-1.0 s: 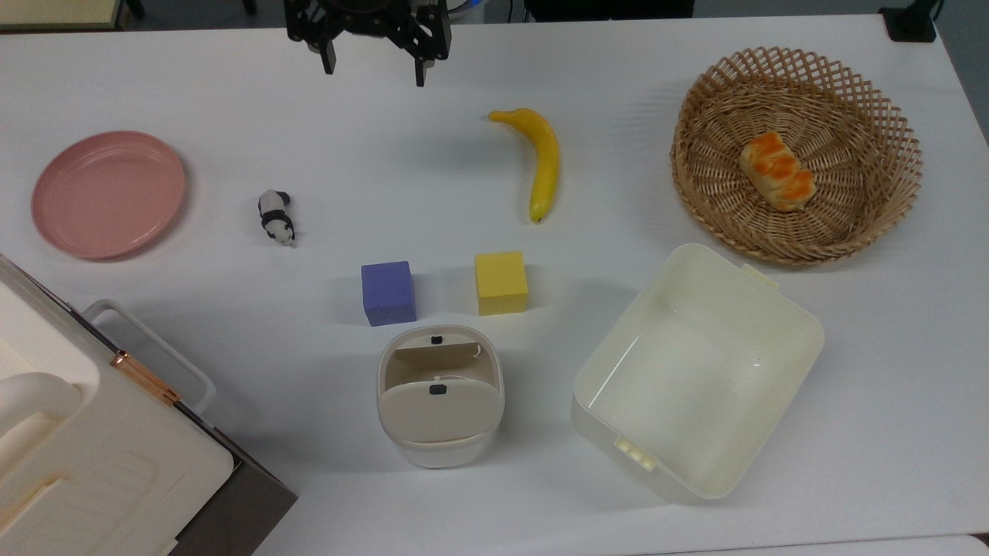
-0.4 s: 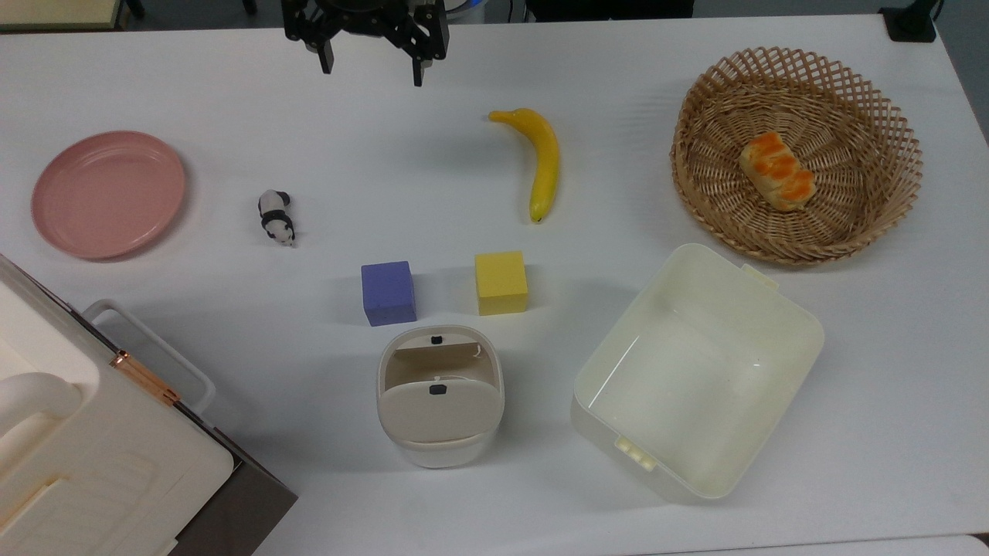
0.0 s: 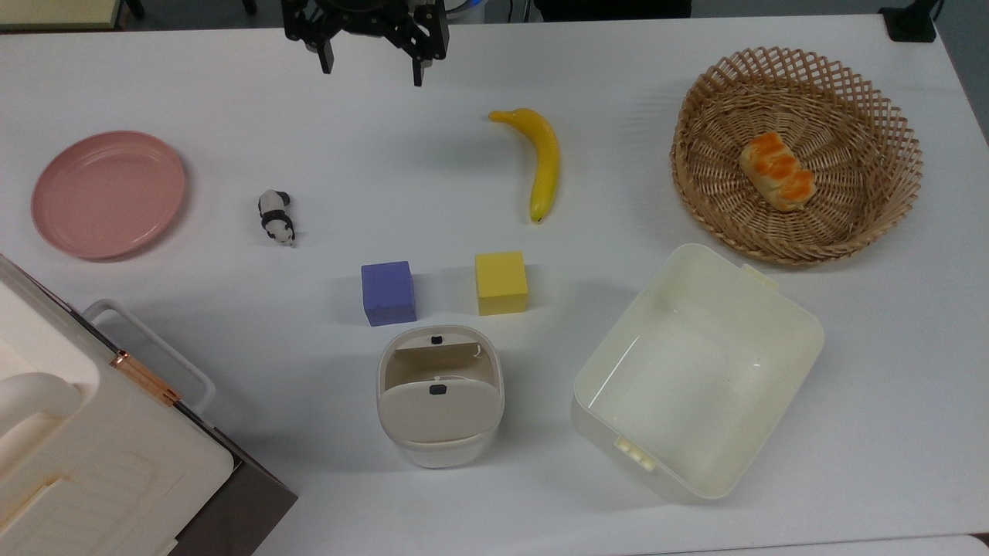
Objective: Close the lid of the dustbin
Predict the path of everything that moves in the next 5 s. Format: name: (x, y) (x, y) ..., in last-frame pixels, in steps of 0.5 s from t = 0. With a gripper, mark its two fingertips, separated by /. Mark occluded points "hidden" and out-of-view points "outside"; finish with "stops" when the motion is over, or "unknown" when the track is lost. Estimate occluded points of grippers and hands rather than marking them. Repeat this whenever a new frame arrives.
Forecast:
gripper: (336, 72)/(418, 83) (336, 72)/(418, 83) (335, 74)/(418, 81) (340, 78)/(415, 81) (376, 87)/(380, 87) (378, 88)/(378, 88) (371, 166)/(372, 166) (387, 276)/(388, 276) (411, 358)/(412, 358) (418, 418)/(419, 418) (417, 415)/(418, 415)

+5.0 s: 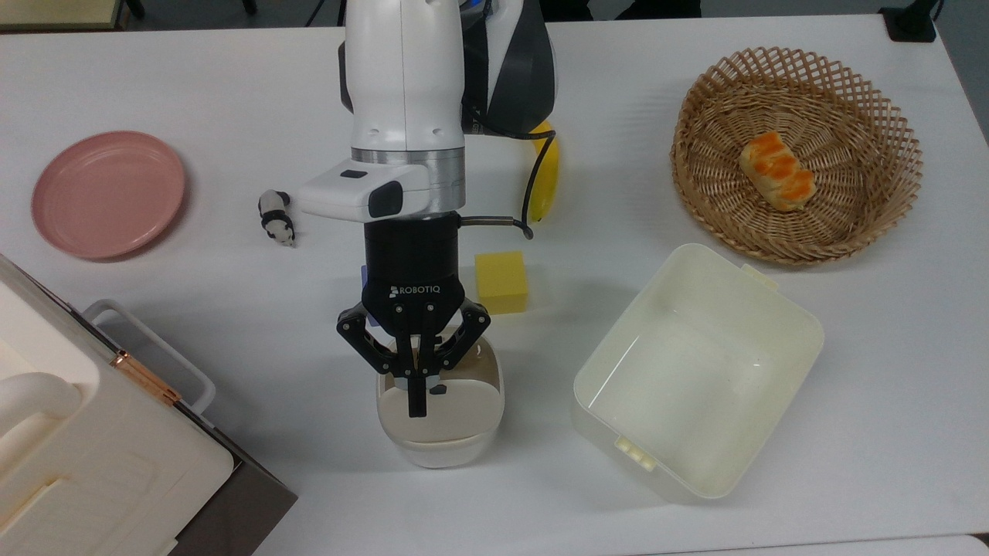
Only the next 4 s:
white dustbin lid: (440, 411) (439, 389) stops
gripper: (417, 415)/(418, 414) (422, 393)/(423, 393) (425, 379)/(426, 379) (431, 382)/(431, 381) (431, 378)/(432, 378) (412, 264)/(413, 264) (397, 128)/(398, 128) (379, 91)/(419, 90) (348, 75)/(431, 74)

